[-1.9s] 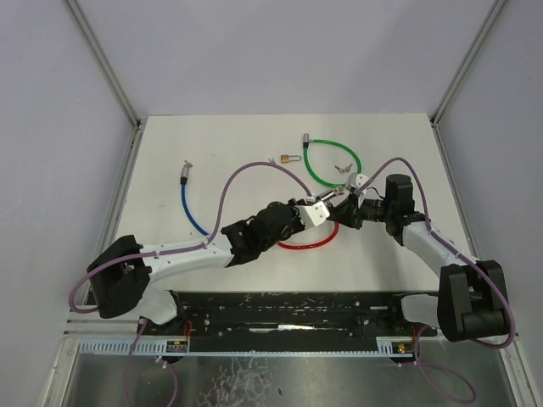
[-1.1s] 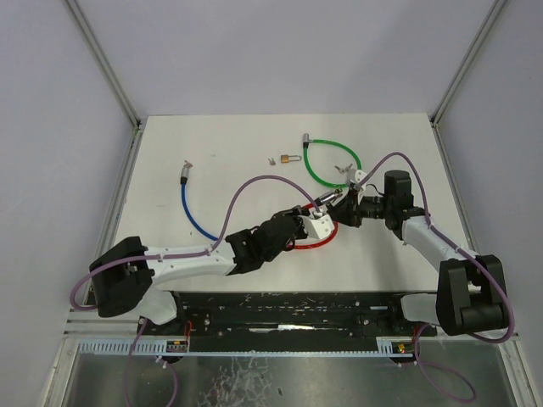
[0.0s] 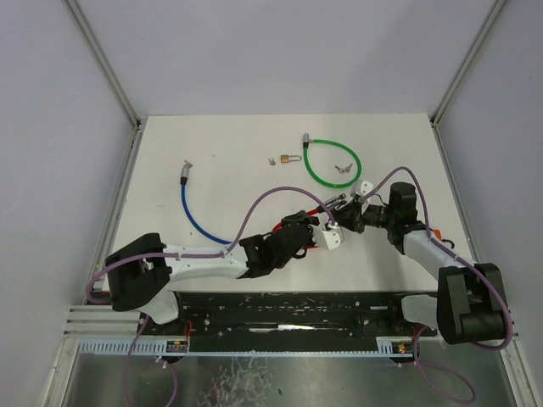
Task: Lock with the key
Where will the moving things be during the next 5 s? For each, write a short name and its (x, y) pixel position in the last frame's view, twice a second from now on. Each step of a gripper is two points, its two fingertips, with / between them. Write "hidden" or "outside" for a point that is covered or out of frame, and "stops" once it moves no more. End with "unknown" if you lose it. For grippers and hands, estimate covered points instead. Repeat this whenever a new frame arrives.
red cable lock: (308, 223) (309, 224) (310, 224) (310, 223) (311, 222) (312, 221) (312, 221) (317, 221) (323, 221) (322, 221) (315, 219)
silver keys of red lock: (343, 198) (343, 200) (342, 200) (342, 196) (342, 192) (341, 188) (337, 186) (333, 185) (329, 183) (330, 182) hidden
robot's left gripper: (305, 215)/(306, 218) (304, 216)/(305, 218) (304, 216)/(305, 219) (304, 213)/(305, 216) (306, 212)/(307, 215) (308, 209)/(310, 212) (307, 207)/(308, 210) (313, 214)/(314, 217) (313, 215)/(314, 217) (308, 213)/(309, 215) (301, 204)/(302, 207)
robot's right gripper: (329, 218)/(330, 216) (332, 224)/(333, 220) (334, 227)/(334, 225) (330, 225)/(330, 223) (331, 220)/(332, 219) (332, 215)/(332, 213) (331, 212)/(331, 211) (337, 208)/(337, 206) (333, 206)/(334, 204) (330, 212)/(331, 210) (325, 210)/(326, 208)

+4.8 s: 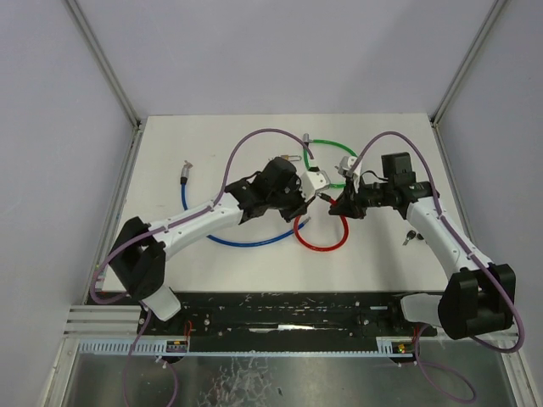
red cable lock: (321, 220) (306, 219) (308, 220) (310, 222) (311, 222) (314, 220) (318, 216) (313, 213) stops
silver keys of red lock: hidden (335, 194) (342, 196) (344, 199) (348, 198) (349, 193) (341, 183) (345, 187) (349, 195) stops
robot's right gripper: (329, 210)/(329, 208) (321, 216)/(321, 214) (324, 212)/(325, 210) (327, 215)/(328, 213) (329, 217)/(329, 214) (331, 215)/(332, 213) (334, 210)/(334, 208) (329, 208)/(330, 206) (329, 216)/(330, 210) (340, 223)/(342, 212) (336, 215)/(337, 212)

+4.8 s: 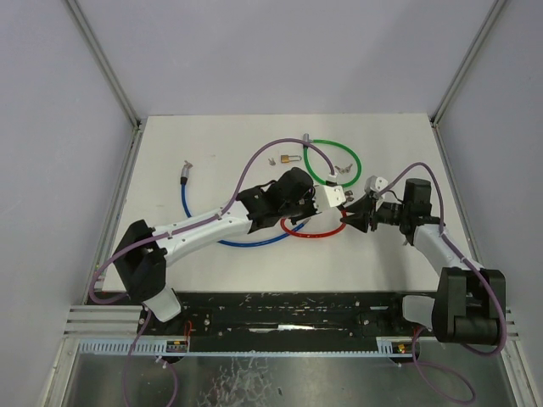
robot's right gripper: (340, 218)/(343, 210) (334, 214)/(335, 214) (329, 215)/(329, 214) (326, 212)/(326, 210) (339, 226)/(342, 211) (369, 213)/(372, 195) (359, 198)/(359, 193) (348, 196)/(349, 194) (347, 196)/(347, 196) (346, 200)/(346, 200) (345, 199)/(347, 201)

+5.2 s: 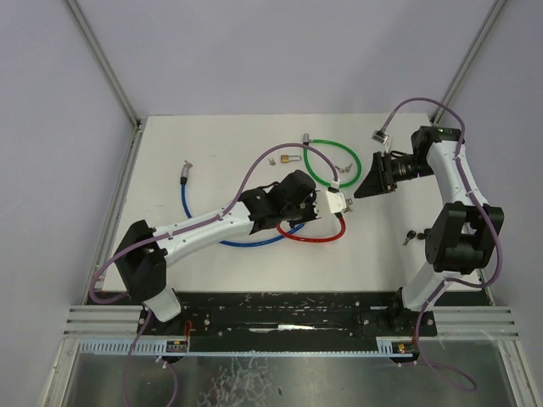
robot's right gripper: (354, 196)/(357, 195) (359, 224)/(359, 195) (356, 213)/(354, 199) (351, 207)/(350, 197) (351, 204)/(350, 196) (350, 203)/(349, 196) (351, 203)/(350, 197) (348, 199)/(348, 194) (349, 197)/(349, 196) (357, 204)/(355, 185) (354, 207)/(351, 196)

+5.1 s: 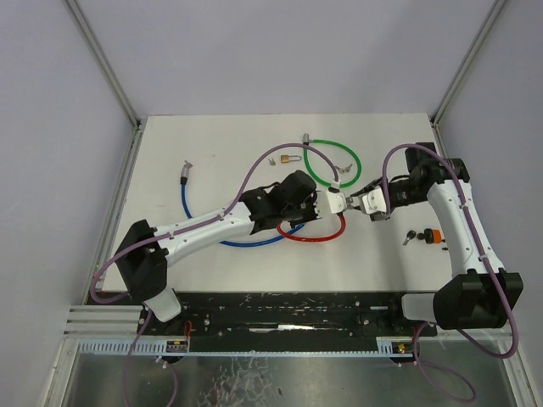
robot's right gripper: (354, 207)/(351, 197) (354, 207)/(351, 198) (357, 196)/(354, 178) (349, 196)/(351, 187) (348, 200)/(349, 196) (348, 201)/(348, 201) (347, 205)/(347, 205) (343, 202)/(346, 204) (362, 190)/(367, 186) (364, 218)/(363, 201) (359, 207)/(357, 191)

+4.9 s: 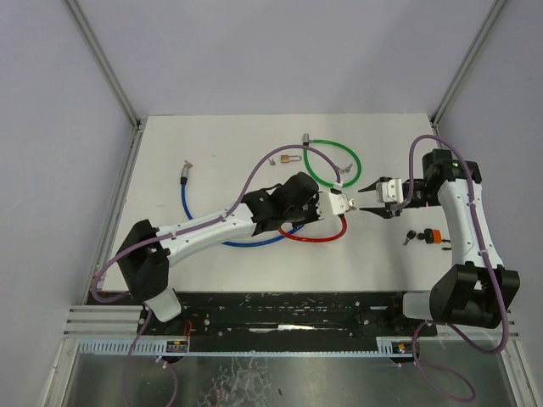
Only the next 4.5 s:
robot's right gripper: (360, 208)/(358, 192) (356, 206)/(354, 193) (354, 206)/(351, 196) (353, 206)/(351, 197) (352, 206)/(350, 200) (351, 203)/(350, 198) (350, 204)/(349, 198) (348, 201)/(348, 196) (346, 202)/(346, 198) (346, 200)/(347, 193)

